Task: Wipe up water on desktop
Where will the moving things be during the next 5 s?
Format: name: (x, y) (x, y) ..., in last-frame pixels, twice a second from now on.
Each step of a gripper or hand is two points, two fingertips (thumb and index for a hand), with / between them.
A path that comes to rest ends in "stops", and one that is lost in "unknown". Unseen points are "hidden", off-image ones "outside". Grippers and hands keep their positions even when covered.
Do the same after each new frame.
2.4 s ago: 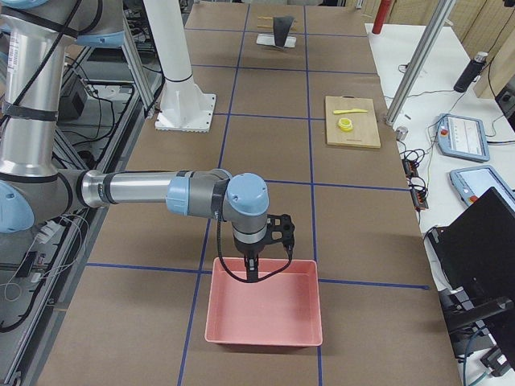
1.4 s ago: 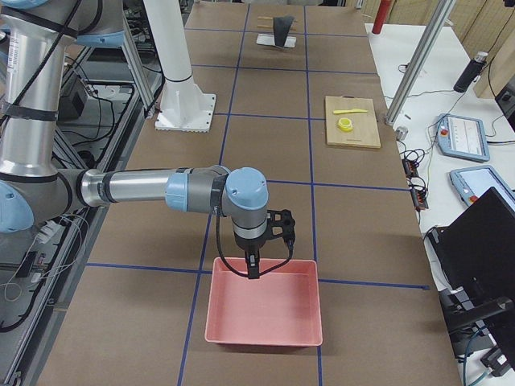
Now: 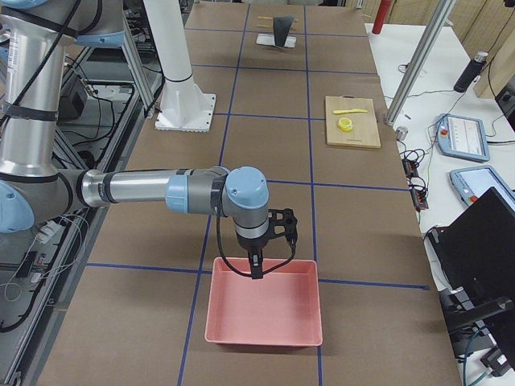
robot's left gripper: outside/(286, 0) outside/(287, 5) (286, 11)/(284, 15) (288, 18)/(286, 22) (288, 23)/(286, 26) stops

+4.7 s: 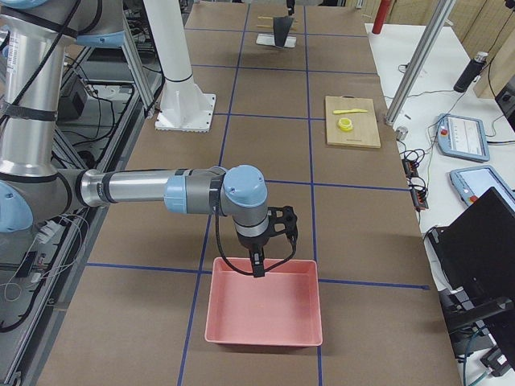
grey and pink cloth: (282, 30) (282, 30) (282, 30) (282, 30) (282, 30) (284, 27) (286, 24) (289, 21) (296, 17) (303, 20) (303, 30)
blue teach pendant: (485, 191) (485, 191) (485, 191) (485, 191) (485, 191) (485, 191) (485, 191) (484, 191) (482, 193) (480, 193) (473, 189)
human hand: outside outside outside outside outside outside outside outside (505, 183)/(504, 178) (501, 182)/(490, 177) (496, 181)/(485, 174)
robot's left gripper: (286, 24)/(284, 26) (286, 25)/(283, 26) (284, 27)/(282, 28) (284, 29)/(282, 30) (283, 30)/(283, 30) (283, 29)/(283, 29) (285, 26)/(285, 26) (289, 19)/(289, 19) (297, 11)/(297, 11) (303, 16)/(303, 16) (305, 23)/(305, 23)
robot's right gripper: (257, 243)/(260, 272) (257, 243)/(260, 272) (256, 244)/(260, 273) (257, 243)/(260, 273) (257, 243)/(260, 272) (257, 242)/(260, 271) (258, 241)/(261, 271) (260, 237)/(264, 266) (264, 223)/(269, 251) (278, 194)/(283, 221) (295, 150)/(308, 172)

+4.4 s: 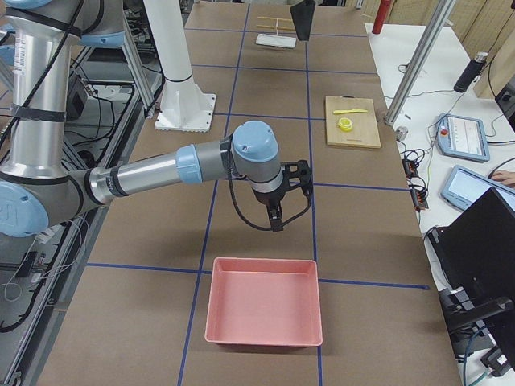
grey and pink cloth: (303, 18) (303, 29) (303, 39) (303, 48) (298, 50) (294, 52) (291, 52) (289, 52) stops
blue teach pendant: (480, 194) (474, 190) (468, 186) (462, 183) stops
human hand: (501, 183)/(491, 177) (497, 181)/(486, 174) (492, 180)/(481, 172) (488, 179)/(476, 170) outside outside outside outside outside outside outside
robot's left gripper: (303, 15)/(303, 14) (305, 22)/(305, 22) (304, 35)/(304, 35) (300, 44)/(300, 44) (296, 46)/(296, 46) (293, 47)/(293, 47) (289, 46)/(289, 45) stops
robot's right gripper: (275, 198)/(280, 226) (294, 155)/(306, 178) (300, 117)/(313, 136) (299, 87)/(310, 106) (292, 71)/(303, 88) (288, 62)/(299, 79) (287, 60)/(298, 77) (287, 60)/(297, 76) (283, 61)/(293, 78) (281, 66)/(291, 81) (281, 70)/(292, 84)

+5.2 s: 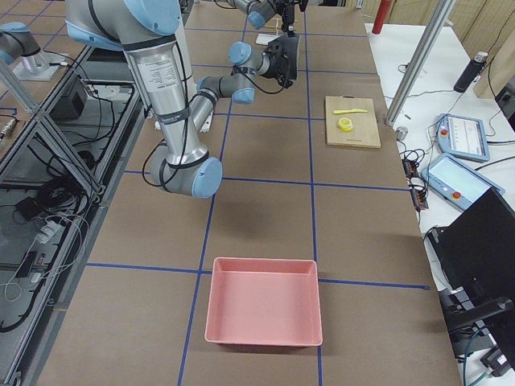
grey and pink cloth: (287, 55) (288, 57) (289, 58) (290, 58) (289, 66) (283, 94) (284, 99) (288, 99) (291, 99) stops
robot's left gripper: (288, 44)/(288, 44) (289, 47)/(289, 47) (288, 47)/(289, 47) (288, 47)/(288, 46) (290, 48)/(291, 45) (300, 41)/(305, 28) (309, 29)/(314, 19) (317, 18)/(317, 13) (325, 5)/(319, 6) outside/(316, 6) outside/(308, 8)
robot's right gripper: (281, 71)/(292, 84) (281, 70)/(291, 84) (285, 75)/(289, 81) (288, 78)/(288, 79) (288, 81)/(289, 81) (289, 81)/(289, 81) (290, 81)/(291, 81) (295, 85)/(296, 85) stops

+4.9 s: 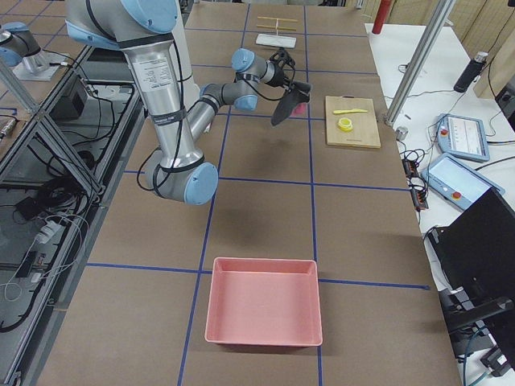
grey and pink cloth: (292, 101) (292, 104) (291, 107) (292, 124) (294, 147) (295, 153) (296, 150) (296, 146) (291, 130) (287, 117) (291, 139)
robot's left gripper: outside/(310, 7) (302, 3)/(297, 12) outside/(287, 6) outside/(283, 6) stops
robot's right gripper: (296, 88)/(296, 88) (296, 89)/(296, 89) (296, 92)/(296, 92) (297, 115)/(297, 115) (300, 144)/(301, 144) (310, 177)/(310, 177) (311, 164)/(311, 164) (296, 128)/(296, 128) (289, 101)/(289, 101) (293, 111)/(294, 111) (302, 141)/(302, 142)

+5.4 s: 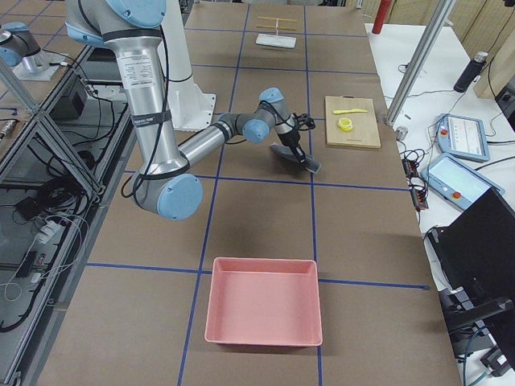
grey and pink cloth: (295, 158) (296, 152) (296, 147) (292, 136) (291, 131) (292, 141) (298, 171) (304, 175) (305, 190) (303, 214) (300, 238)
robot's right gripper: (304, 167)/(304, 167) (309, 177)/(309, 177) (301, 136)/(301, 136) (293, 104)/(293, 104) (294, 117)/(294, 117) (295, 147)/(295, 147) (304, 179)/(305, 179) (307, 180)/(307, 180) (315, 162)/(315, 162) (312, 179)/(312, 179) (298, 223)/(298, 223)

